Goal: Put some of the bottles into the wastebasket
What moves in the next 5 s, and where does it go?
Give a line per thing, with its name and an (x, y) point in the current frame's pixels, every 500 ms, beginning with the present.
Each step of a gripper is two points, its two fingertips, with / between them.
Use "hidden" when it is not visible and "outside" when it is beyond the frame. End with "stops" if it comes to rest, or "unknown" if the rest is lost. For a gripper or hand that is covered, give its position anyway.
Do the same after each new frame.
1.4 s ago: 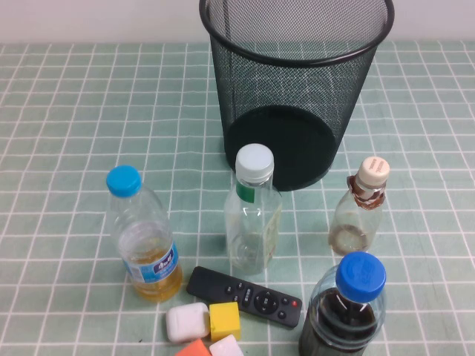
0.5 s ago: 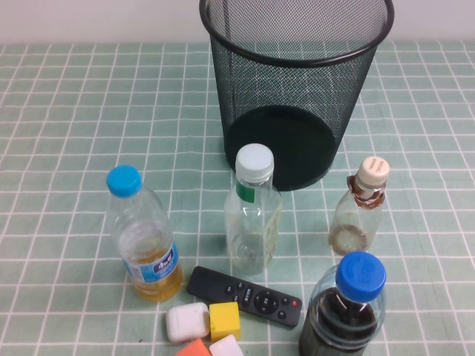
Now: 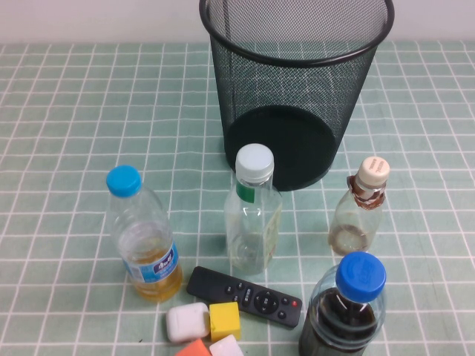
clear bottle with white cap: (253, 214) (253, 214) (253, 214) (253, 214) (253, 214) (253, 214) (241, 181) (232, 102) (289, 4) (299, 51) (289, 92)
robot's left gripper: outside outside (31, 227)/(31, 227) (250, 192)/(250, 192) (293, 169)/(315, 199) (295, 164)/(329, 206) (304, 177)/(322, 199) (265, 20)/(294, 48) outside outside/(391, 5) (352, 16)/(374, 31)

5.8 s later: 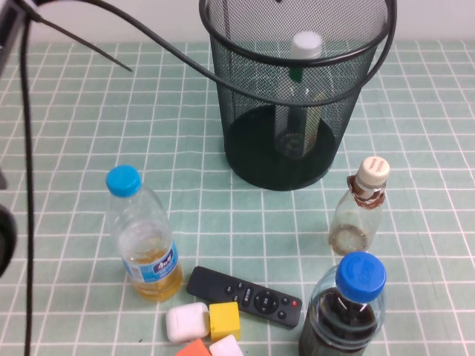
small bottle with beige cap: (358, 210) (358, 210) (358, 210) (358, 210) (358, 210) (358, 210) (381, 213) hidden hidden (259, 44) (260, 104)
robot's left gripper: outside outside (44, 200)/(45, 200) (11, 338)/(12, 339) outside stops
robot's right gripper: outside outside outside (436, 175)/(437, 174) (400, 186)/(442, 171) (372, 198)/(411, 186) (379, 196)/(402, 188) outside outside (275, 1)/outside (263, 56)/(292, 51)

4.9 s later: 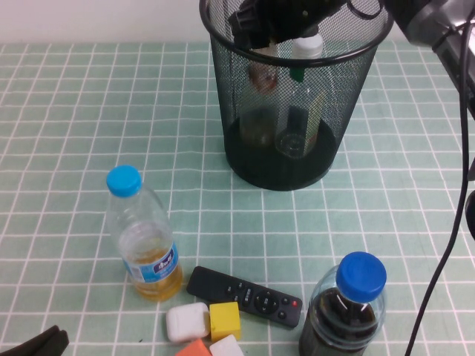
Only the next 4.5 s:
clear bottle with white cap: (300, 99) (308, 103) (317, 106) stops
small bottle with beige cap: (260, 99) (262, 123) (265, 132) stops
robot's right gripper: (262, 52)/(289, 47) outside outside outside outside outside outside stops

